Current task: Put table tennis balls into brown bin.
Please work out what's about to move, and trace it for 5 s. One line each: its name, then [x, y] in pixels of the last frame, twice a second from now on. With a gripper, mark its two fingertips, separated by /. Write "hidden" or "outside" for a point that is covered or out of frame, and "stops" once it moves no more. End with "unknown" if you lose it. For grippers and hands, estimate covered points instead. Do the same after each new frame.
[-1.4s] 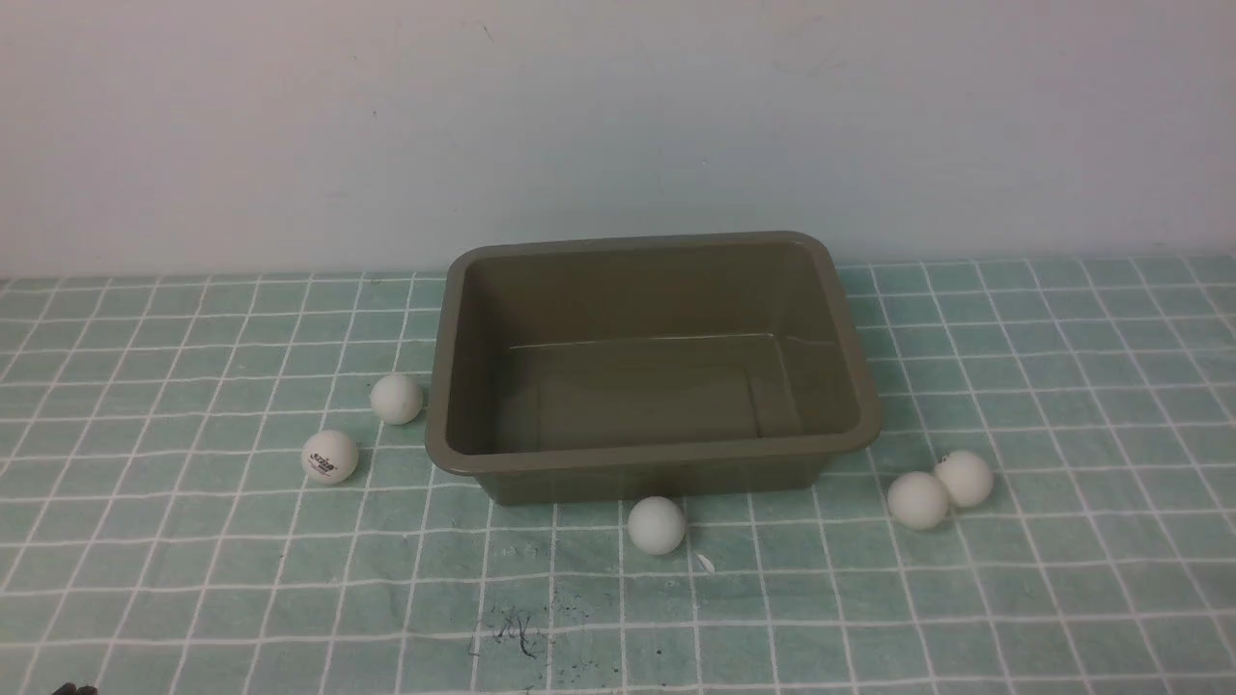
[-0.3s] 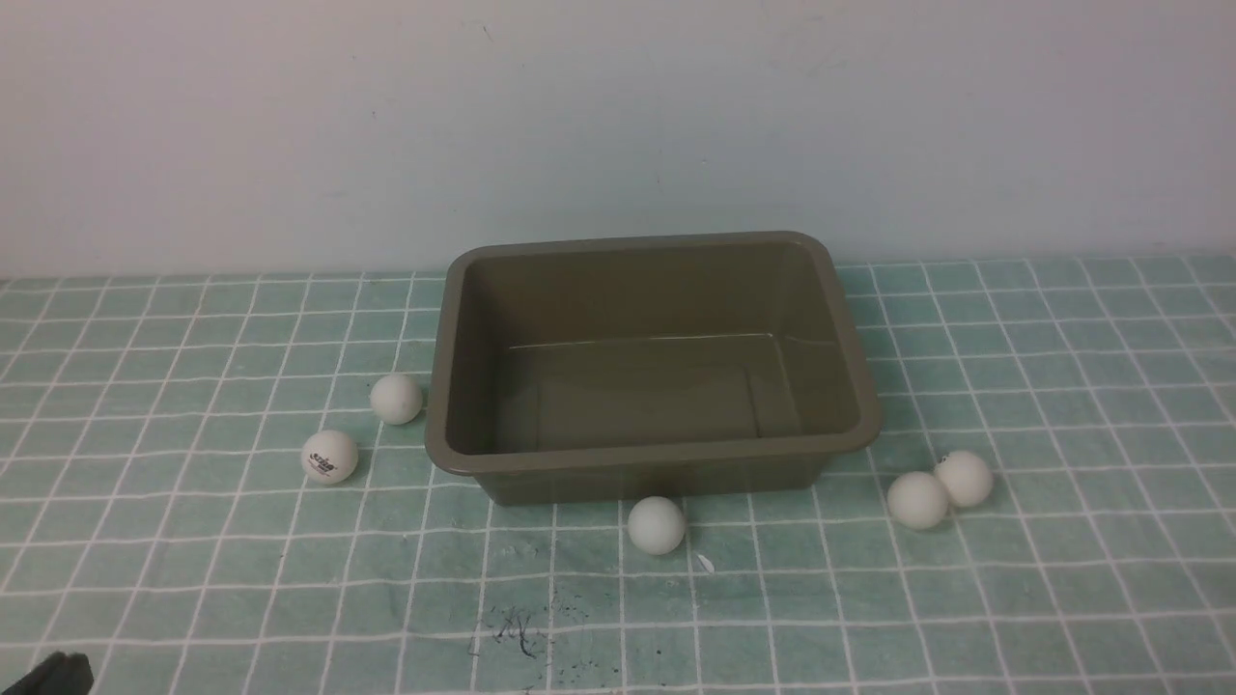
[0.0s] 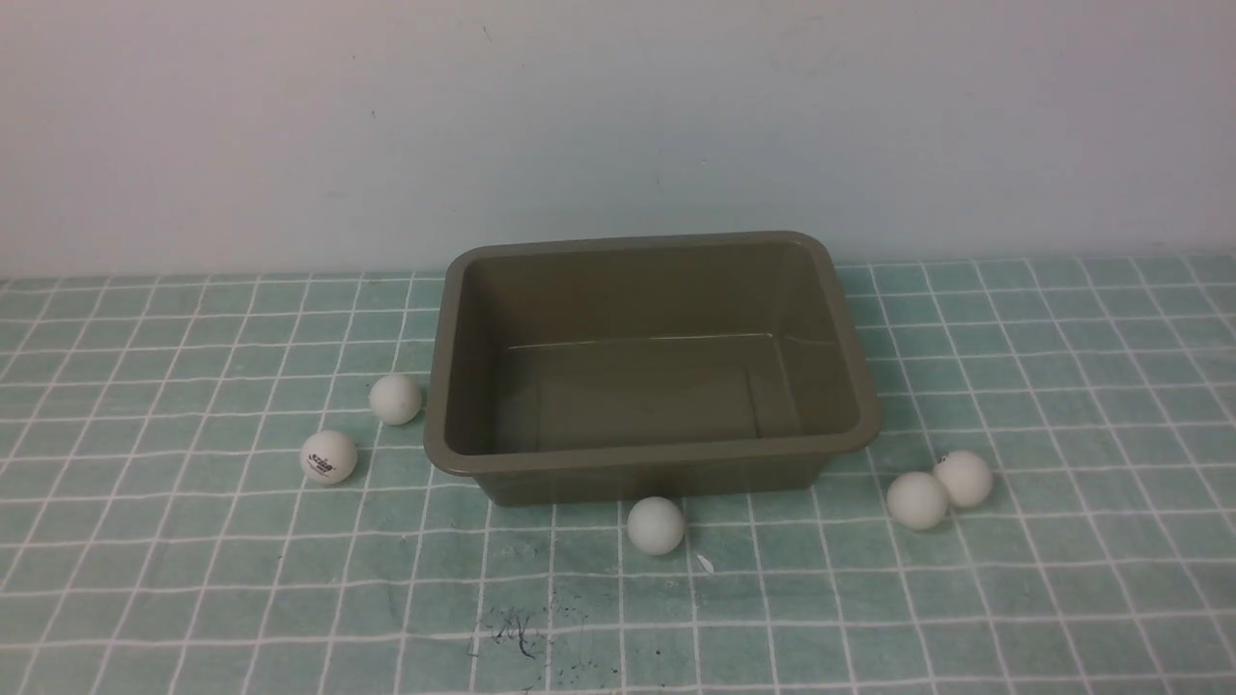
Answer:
white ball with logo: [330, 456] [330, 456] [330, 456] [330, 456] [308, 444] hidden [605, 461] [642, 458] [691, 450] [729, 449] [719, 447]
white table tennis ball: [396, 398] [396, 398] [396, 398] [396, 398] [396, 398] [396, 398] [396, 398] [396, 398] [384, 398] [414, 246] [577, 378]
white table tennis ball: [964, 479] [964, 479] [964, 479] [964, 479] [964, 479] [964, 479] [971, 480] [881, 360] [739, 349] [623, 362] [564, 343]
robot's left gripper: outside [4, 366]/[4, 366] [268, 480]/[268, 480] [284, 393]/[325, 399] [308, 470]/[352, 475] [425, 305]/[472, 319] [417, 267]/[482, 280] [277, 313]/[283, 314] [353, 381]/[424, 385] [357, 225]/[402, 228] [501, 301]/[567, 318]
robot's right gripper: outside outside outside outside outside [1064, 424]/[1106, 431] [938, 455]/[1015, 472] [953, 287]/[1003, 298] [801, 197]/[882, 194] [1035, 412]/[1066, 414] [874, 493]/[947, 496]

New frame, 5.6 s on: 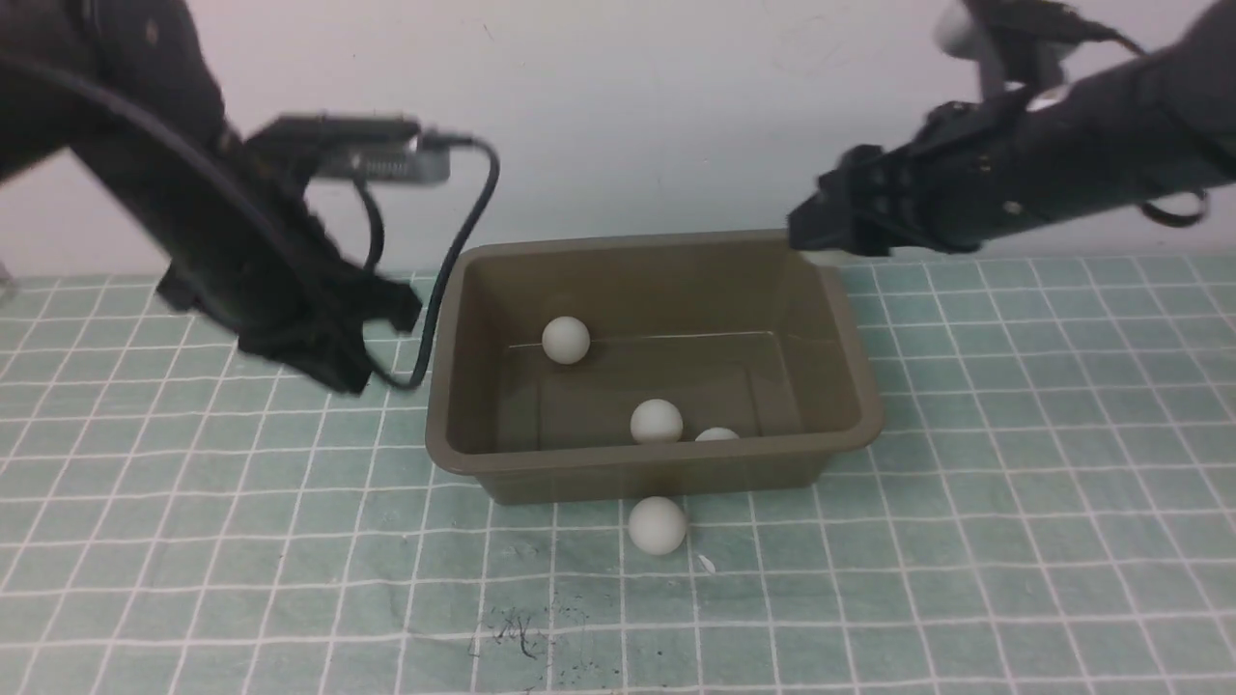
white ball with logo: [717, 452] [712, 449] [700, 443] stops
white table tennis ball: [657, 525] [657, 525] [657, 525] hidden hidden [782, 427] [780, 410] [777, 389] [770, 378] stops
white table tennis ball: [827, 237] [693, 340] [667, 360] [679, 373] [679, 374] [662, 354] [668, 331] [689, 330] [692, 329] [695, 328] [685, 332]
white table tennis ball: [566, 340] [604, 345] [593, 343] [583, 342] [592, 342] [606, 342] [591, 342] [582, 343] [597, 343] stops
robot's left gripper: [356, 378]/[356, 378] [395, 507]/[395, 507] [378, 483]/[378, 483] [364, 486]/[364, 486] [363, 493]/[363, 493] [316, 459]/[316, 459] [239, 424]/[239, 424] [193, 410]/[193, 410] outside outside outside
robot's right gripper: [803, 228]/[853, 230] [751, 394]/[801, 385] [620, 574]/[682, 553] [614, 537]/[680, 518] [644, 449]/[695, 428] [724, 219]/[810, 197] outside outside stops

